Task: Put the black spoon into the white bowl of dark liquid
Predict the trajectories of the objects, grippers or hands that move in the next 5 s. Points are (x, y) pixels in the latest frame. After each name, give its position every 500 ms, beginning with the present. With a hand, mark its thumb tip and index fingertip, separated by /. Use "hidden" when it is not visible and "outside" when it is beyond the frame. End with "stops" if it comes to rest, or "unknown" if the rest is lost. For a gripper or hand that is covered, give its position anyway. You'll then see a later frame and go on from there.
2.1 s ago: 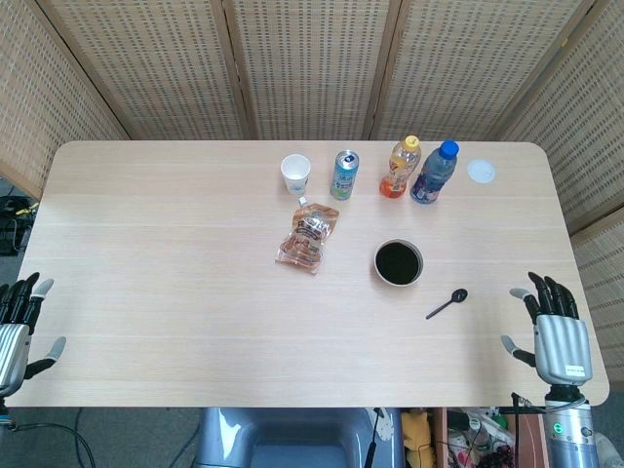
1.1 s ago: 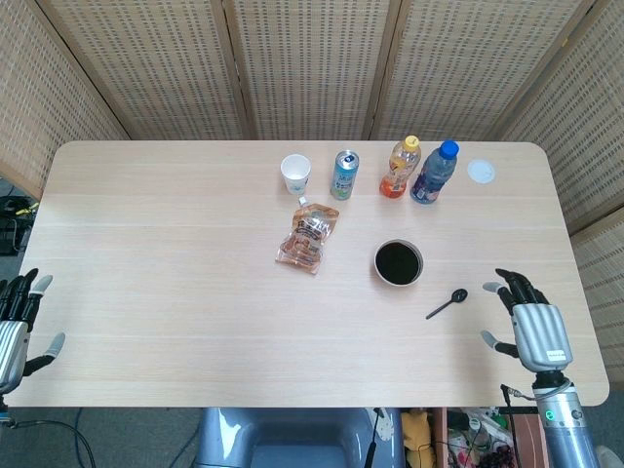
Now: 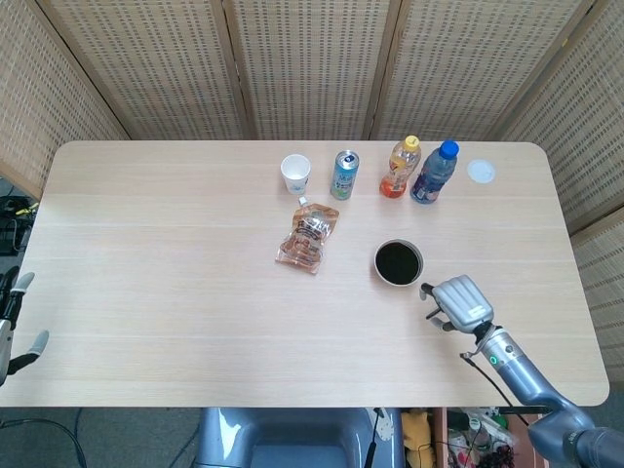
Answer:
black spoon: (450, 301) (450, 301) (450, 301) (450, 301) (450, 301) (450, 301) (450, 301) (450, 301) (448, 298) (440, 297) (425, 293)
right robot hand: (432, 320)/(422, 297) (422, 314)/(414, 302) (422, 315)/(414, 305) (424, 315)/(417, 308) (428, 315)/(422, 310) (430, 316)/(426, 311) (431, 316)/(427, 312) (431, 316)/(427, 312) (431, 316)/(427, 312) (427, 315)/(423, 312) (416, 309)/(410, 307)

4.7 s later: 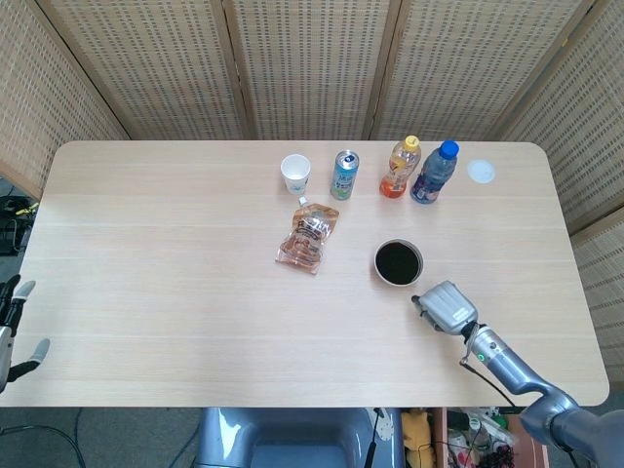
black spoon: (436, 297) (418, 290) (395, 272) (389, 262) (396, 261) (402, 255) (400, 261) (397, 260) (392, 258) (397, 263) (394, 257)
left robot hand: (48, 340)/(34, 282) (50, 339)/(37, 281) (46, 340)/(32, 283) (41, 342)/(26, 284) (44, 342)/(29, 284) (42, 346)/(26, 288) stops
right robot hand: (425, 314)/(420, 312) (409, 306)/(404, 304) (378, 284)/(372, 281) (369, 268)/(364, 265) (378, 264)/(374, 261) (385, 254)/(381, 252) (384, 261)/(379, 258) (381, 259)/(377, 256) (374, 256)/(370, 253) (382, 264)/(378, 261) (378, 256)/(375, 253)

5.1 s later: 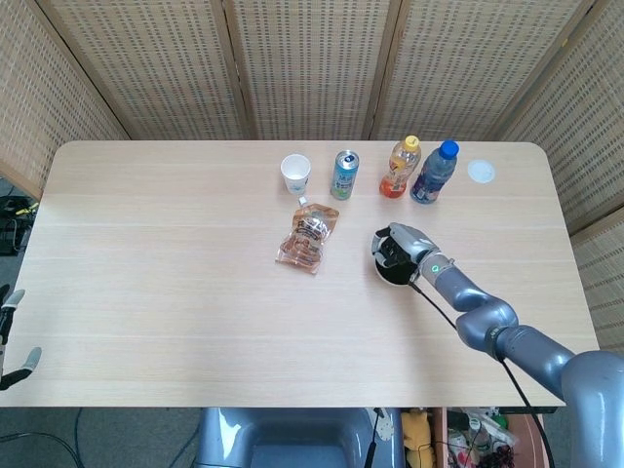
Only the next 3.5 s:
black spoon: (393, 255) (396, 261) (393, 263) (390, 264) (394, 269) stops
left robot hand: (39, 349)/(23, 291) (42, 347)/(28, 288) (41, 348)/(26, 289) (39, 349)/(23, 291) (39, 349)/(23, 291) (38, 345)/(22, 286) (44, 338)/(29, 280) (55, 336)/(42, 278)
right robot hand: (376, 254)/(373, 251) (382, 260)/(378, 258) (376, 264)/(372, 261) (372, 268)/(368, 259) (378, 275)/(372, 254) (392, 272)/(383, 241) (436, 275)/(433, 238) (478, 292)/(478, 253)

